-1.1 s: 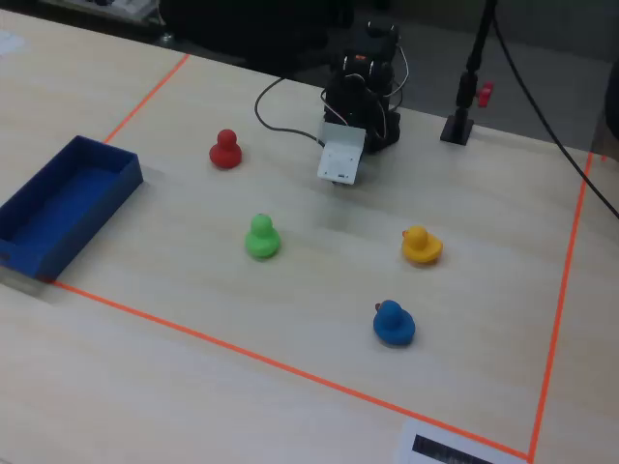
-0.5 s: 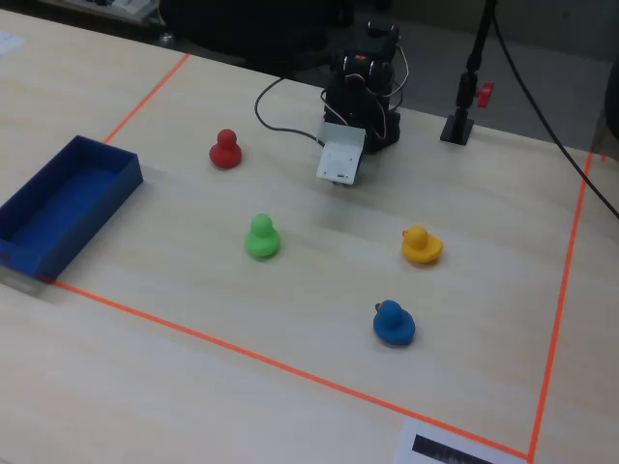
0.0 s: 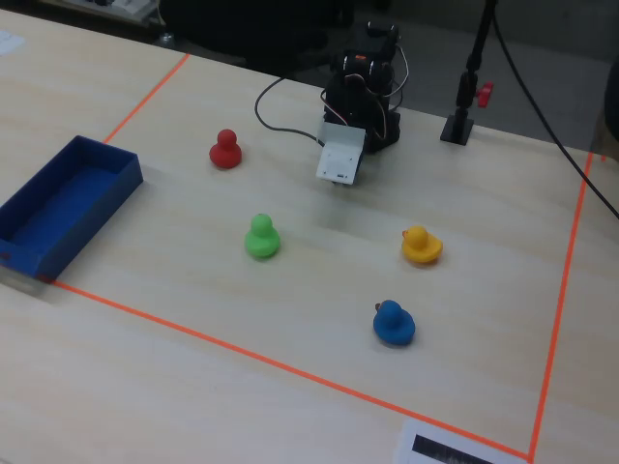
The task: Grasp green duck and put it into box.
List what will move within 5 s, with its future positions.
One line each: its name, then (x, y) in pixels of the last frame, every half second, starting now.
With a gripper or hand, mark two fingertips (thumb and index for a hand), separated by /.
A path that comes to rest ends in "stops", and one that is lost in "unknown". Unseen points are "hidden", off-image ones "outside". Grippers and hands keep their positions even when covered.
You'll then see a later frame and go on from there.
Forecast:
green duck: (262, 238) (262, 238) (262, 238) (262, 238) (262, 238) (262, 238) (262, 238) (256, 238) (236, 232) (177, 211) (94, 173)
gripper: (339, 184)/(341, 184) (339, 184)/(341, 184) (339, 184)/(341, 184) (335, 178)/(336, 178) (271, 191)/(309, 204) (243, 232)/(281, 247) (240, 239)/(277, 254) (239, 238)/(274, 253) (237, 237)/(243, 239) (185, 207)/(190, 211) (67, 149)/(68, 152)

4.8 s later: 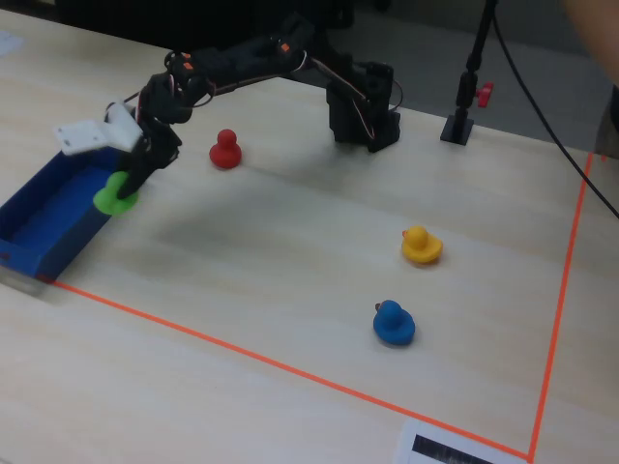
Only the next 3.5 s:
green duck: (115, 194) (62, 142) (65, 169) (88, 198) stops
human hand on the right: outside (602, 209)/(617, 215) (616, 220)/(607, 240) (605, 186)/(615, 196) outside outside outside outside
human hand on the left: outside outside outside outside outside (66, 38)/(76, 54) (99, 26)/(110, 36) (117, 19)/(126, 36)
gripper: (112, 191)/(115, 195) (59, 138)/(59, 141) (61, 164)/(61, 169) (60, 158)/(61, 170) (159, 156)/(166, 161) (325, 180)/(331, 181) (338, 184)/(340, 185) (338, 183)/(340, 183)

